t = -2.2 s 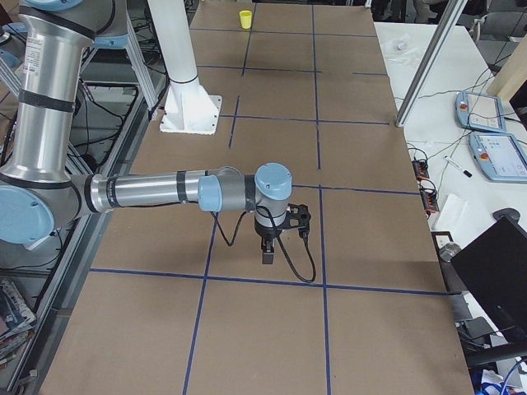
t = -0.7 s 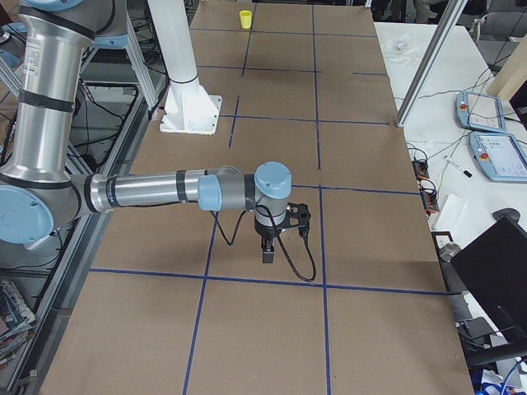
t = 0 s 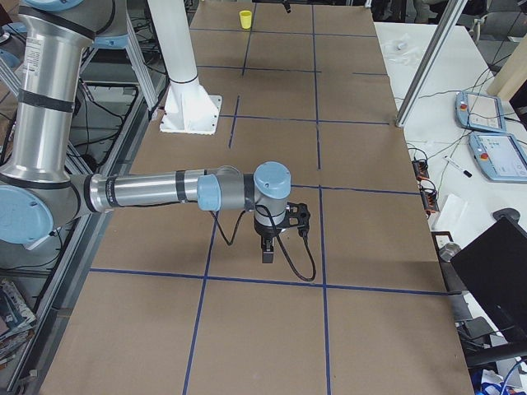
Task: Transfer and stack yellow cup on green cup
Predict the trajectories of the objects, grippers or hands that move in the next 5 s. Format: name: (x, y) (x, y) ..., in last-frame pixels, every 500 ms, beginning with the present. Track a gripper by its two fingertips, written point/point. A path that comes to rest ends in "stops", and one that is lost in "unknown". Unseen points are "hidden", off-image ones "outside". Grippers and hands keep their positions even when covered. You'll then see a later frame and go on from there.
robot's left gripper: (284, 1)/(288, 11) (272, 10)/(282, 17) (259, 11)/(272, 13) (245, 14)/(259, 13) (236, 16)/(250, 16) (236, 19)/(249, 19) (237, 19)/(250, 21) (237, 19)/(250, 20) (240, 17)/(249, 18) (247, 8)/(256, 10) outside/(275, 0)

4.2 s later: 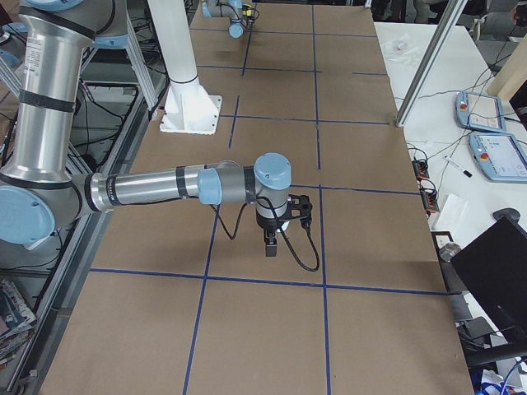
yellow cup: (246, 14) hidden hidden hidden hidden (357, 0) (360, 10) (363, 22) hidden hidden hidden
robot's left gripper: (241, 14)/(250, 15) (255, 3)/(264, 5) outside outside outside outside/(347, 5) (365, 12)/(365, 19) (363, 35)/(364, 43) (354, 64)/(356, 73) (346, 78)/(348, 87) (343, 81)/(345, 89)
robot's right gripper: (269, 226)/(270, 253) (269, 227)/(270, 253) (268, 227)/(269, 254) (268, 227)/(269, 254) (269, 227)/(270, 253) (272, 223)/(273, 249) (285, 206)/(290, 232) (302, 183)/(308, 207) (317, 141)/(321, 162) (324, 106)/(327, 126) (340, 76)/(341, 93)

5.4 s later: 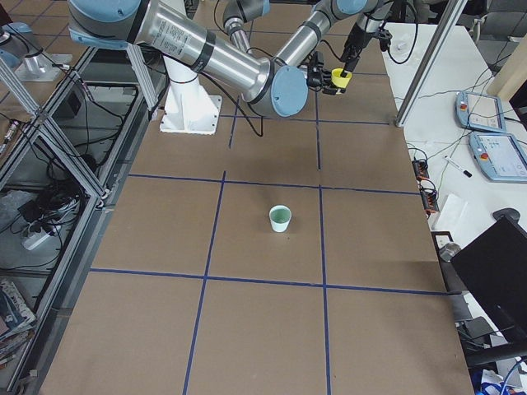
yellow cup: (340, 79) (340, 79) (339, 79) (339, 79) (339, 79) (339, 79) (339, 79) (339, 79) (346, 73) (358, 63) (370, 53)
robot's right gripper: (342, 63)/(342, 77) (340, 68)/(342, 82) (343, 74)/(345, 87) (340, 77)/(342, 89) (338, 79)/(340, 88) (339, 81)/(340, 88) (339, 83)/(340, 88) (340, 85)/(340, 85) (346, 77)/(346, 78) (364, 48)/(364, 49) (371, 54)/(371, 54)

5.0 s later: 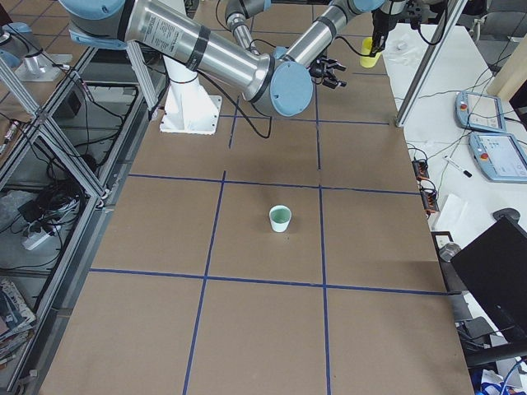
yellow cup: (371, 53) (356, 76) (341, 100) (314, 136) (292, 170) (281, 191) (280, 200) (280, 206) (281, 208) (281, 211) (280, 214)
robot's left gripper: (344, 70)/(344, 85) (359, 58)/(359, 71) (358, 42)/(358, 55) (346, 29)/(343, 40) (328, 19)/(325, 26) (319, 13)/(317, 19) stops
robot's right gripper: (371, 55)/(371, 56) (365, 77)/(365, 78) (345, 104)/(345, 104) (316, 141)/(317, 141) (292, 180)/(292, 180) (285, 198)/(285, 199) (284, 208)/(284, 209) (284, 210)/(284, 211) (286, 210)/(286, 210) (285, 208)/(286, 211) (282, 203)/(287, 223)

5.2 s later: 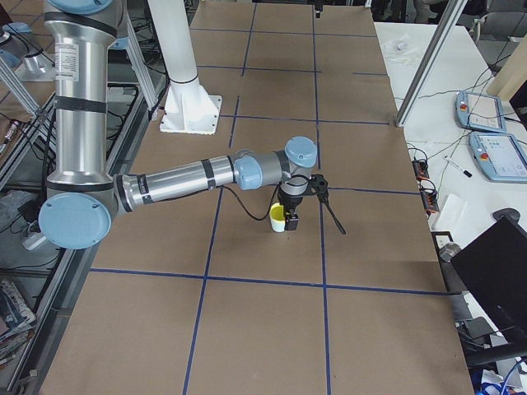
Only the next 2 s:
robot's left gripper: (319, 12)/(316, 18) outside/(317, 4) outside outside outside
robot's right gripper: (281, 210)/(286, 234) (271, 233)/(273, 260) (267, 237)/(267, 264) stops

